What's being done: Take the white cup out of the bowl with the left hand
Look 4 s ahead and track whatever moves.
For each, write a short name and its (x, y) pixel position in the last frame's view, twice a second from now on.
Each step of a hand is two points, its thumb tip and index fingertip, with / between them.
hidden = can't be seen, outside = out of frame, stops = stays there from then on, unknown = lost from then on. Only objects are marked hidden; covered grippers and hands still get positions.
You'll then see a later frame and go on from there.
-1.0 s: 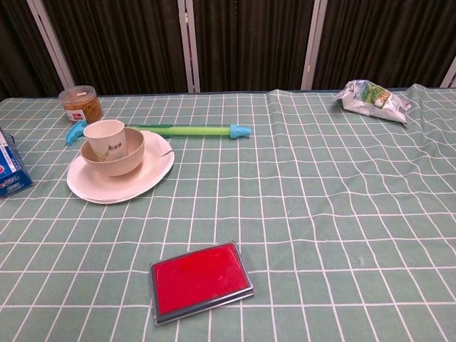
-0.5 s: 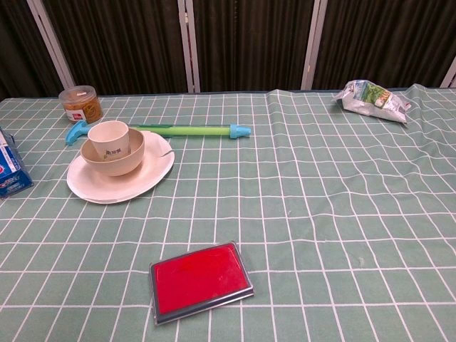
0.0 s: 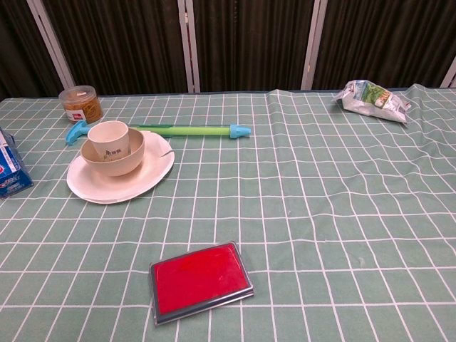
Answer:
white paper cup with blue print: (110, 142) (110, 142) (110, 142) (110, 139) (107, 127) (60, 136) (30, 197) (37, 219) (46, 212)
left robot hand: outside (29, 143)/(38, 112) (81, 150)/(86, 128) (96, 149)/(99, 133) (93, 144)/(94, 137) (39, 157)/(39, 151) (5, 220)/(5, 209) (1, 240)/(14, 224) (4, 228)/(34, 199)

